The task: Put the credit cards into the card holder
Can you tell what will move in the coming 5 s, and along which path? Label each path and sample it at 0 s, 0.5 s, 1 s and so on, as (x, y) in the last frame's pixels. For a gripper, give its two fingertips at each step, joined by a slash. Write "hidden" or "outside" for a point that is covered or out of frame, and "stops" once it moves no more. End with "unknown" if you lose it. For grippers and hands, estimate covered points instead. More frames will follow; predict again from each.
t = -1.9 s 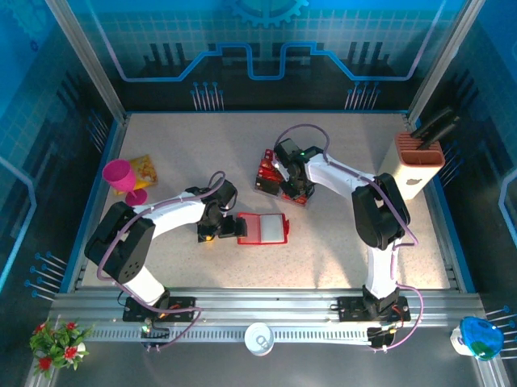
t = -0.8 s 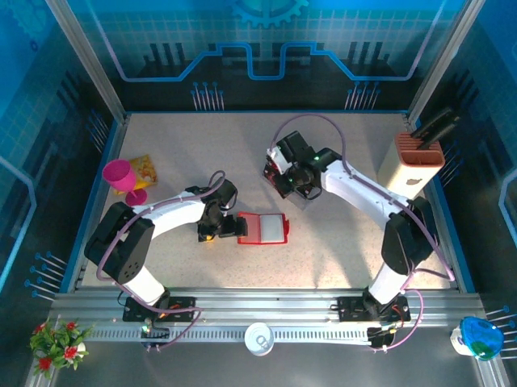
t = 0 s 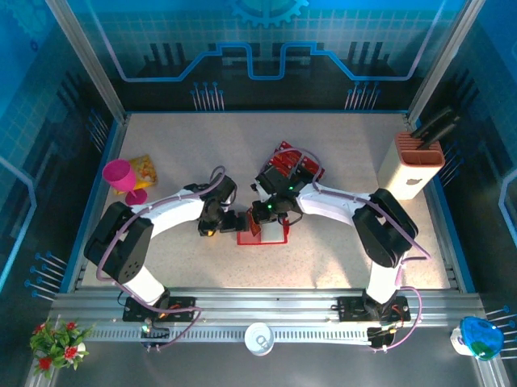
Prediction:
red credit card: (254, 223) (255, 223) (258, 221) (261, 220) (263, 220) (263, 222) (263, 224) (263, 226) (263, 227) (260, 229) (259, 228)
robot's right gripper: (256, 219)/(256, 219) (258, 219)/(259, 219) (270, 217)/(271, 217) (268, 219)/(269, 219) (270, 220)/(271, 220) (270, 220)/(271, 221) (268, 223)/(268, 223) (269, 227)/(270, 227) (269, 228)/(270, 228) (267, 229)/(267, 230) (261, 227)/(270, 229)

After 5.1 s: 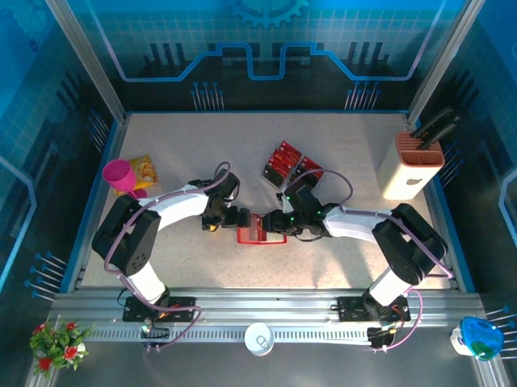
red credit card: (258, 228) (258, 228) (254, 229) (247, 230) (247, 229) (246, 231) (244, 232) (242, 232) (242, 231) (243, 231) (246, 230)
robot's left gripper: (217, 226)/(244, 225) (213, 230)/(240, 228) (212, 230)/(239, 228) (211, 229)/(238, 226) (206, 234)/(233, 230) (206, 234)/(233, 230) (206, 234)/(233, 230) (206, 234)/(233, 229) (210, 225)/(237, 221) (214, 221)/(241, 217) (228, 219)/(254, 217)
robot's right gripper: (263, 226)/(272, 228) (263, 223)/(265, 223) (260, 229)/(260, 229) (253, 230)/(253, 230) (256, 221)/(256, 221) (255, 225)/(255, 225) (248, 227)/(249, 227) (251, 212)/(258, 212) (271, 214)/(284, 214) (284, 223)/(284, 223) (283, 218)/(287, 218)

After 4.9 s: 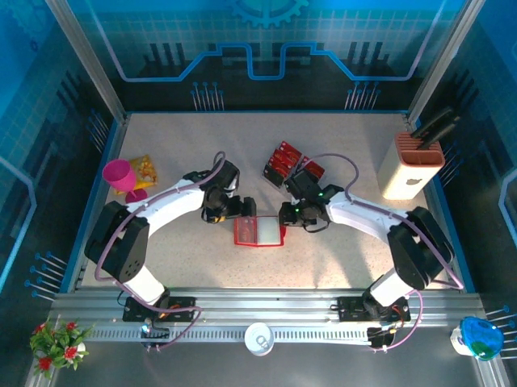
robot's left gripper: (224, 219)/(251, 215) (232, 221)/(259, 219) (232, 228)/(258, 228) (233, 228)/(260, 228) (232, 231)/(258, 232) (232, 232)/(257, 233) (235, 221)/(262, 222) (244, 226)/(269, 226) (239, 233)/(264, 233) (239, 233)/(264, 233) (234, 230)/(259, 232)
robot's right gripper: (284, 220)/(290, 221) (271, 224)/(271, 224) (275, 222)/(275, 222) (267, 221)/(267, 221) (265, 221)/(265, 221) (266, 216)/(270, 217) (276, 222)/(277, 222) (277, 223)/(278, 223) (274, 222)/(274, 222) (273, 225)/(274, 225) (266, 224)/(266, 224)

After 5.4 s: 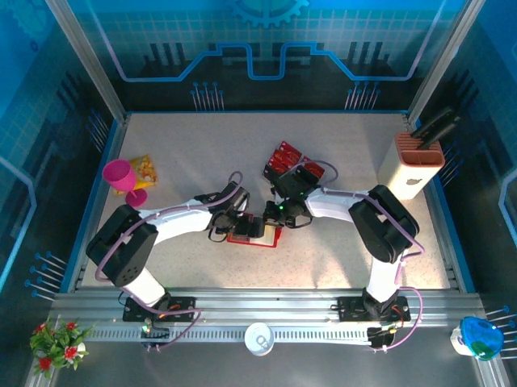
robot's left gripper: (233, 230)/(259, 232) (233, 230)/(258, 232) (233, 230)/(258, 232) (233, 230)/(255, 232) (233, 230)/(253, 232) (233, 230)/(253, 232) (229, 230)/(255, 232) (214, 217)/(241, 214) (205, 214)/(232, 208) (208, 217)/(235, 212) (220, 218)/(246, 218)
robot's right gripper: (266, 223)/(266, 224) (272, 219)/(273, 219) (265, 221)/(266, 221) (263, 221)/(264, 221) (263, 219)/(271, 221) (260, 220)/(268, 223) (253, 218)/(260, 222) (239, 210)/(246, 214) (225, 217)/(233, 221) (241, 206)/(248, 210) (263, 217)/(264, 218)

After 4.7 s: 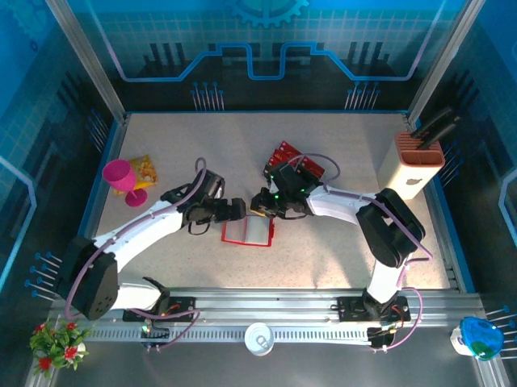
robot's left gripper: (214, 216)/(241, 212) (222, 223)/(249, 223) (223, 227)/(249, 229) (222, 230)/(246, 232) (222, 230)/(245, 232) (222, 230)/(244, 232) (222, 230)/(244, 232) (222, 230)/(243, 232) (220, 229)/(246, 231) (209, 216)/(236, 213) (209, 216)/(236, 213)
robot's right gripper: (252, 209)/(255, 211) (265, 221)/(265, 222) (257, 223)/(257, 223) (255, 223)/(258, 223) (254, 219)/(262, 222) (249, 218)/(259, 223) (253, 218)/(264, 223) (250, 218)/(260, 222) (246, 216)/(255, 220) (227, 211)/(237, 215) (226, 216)/(236, 220)

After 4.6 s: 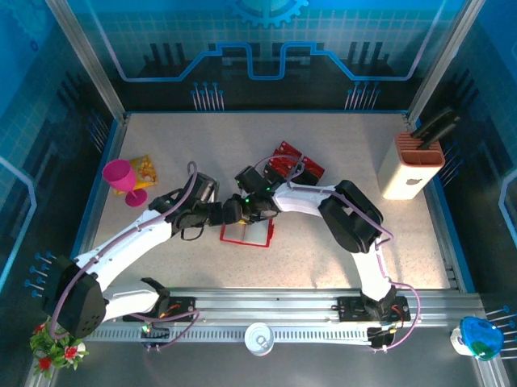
red card holder: (246, 229) (246, 229) (246, 229) (247, 229) (258, 227) (267, 226) stops
black credit card: (273, 176) (273, 176) (273, 176) (273, 176) (273, 176) (273, 176) (273, 176) (273, 176) (271, 174) (268, 169) (266, 164)
robot's left gripper: (209, 217)/(236, 213) (214, 215)/(240, 212) (217, 211)/(243, 207) (218, 207)/(244, 204) (218, 206)/(244, 202) (217, 203)/(242, 195) (213, 208)/(237, 197) (215, 210)/(238, 199) stops
robot's right gripper: (225, 216)/(236, 220) (231, 215)/(241, 219) (264, 214)/(276, 216) (280, 228)/(280, 229) (295, 224)/(304, 225) (280, 171)/(292, 170) (270, 173)/(278, 170) (272, 172)/(278, 169) (273, 177)/(275, 175) (273, 176)/(274, 176) (267, 160)/(267, 160)

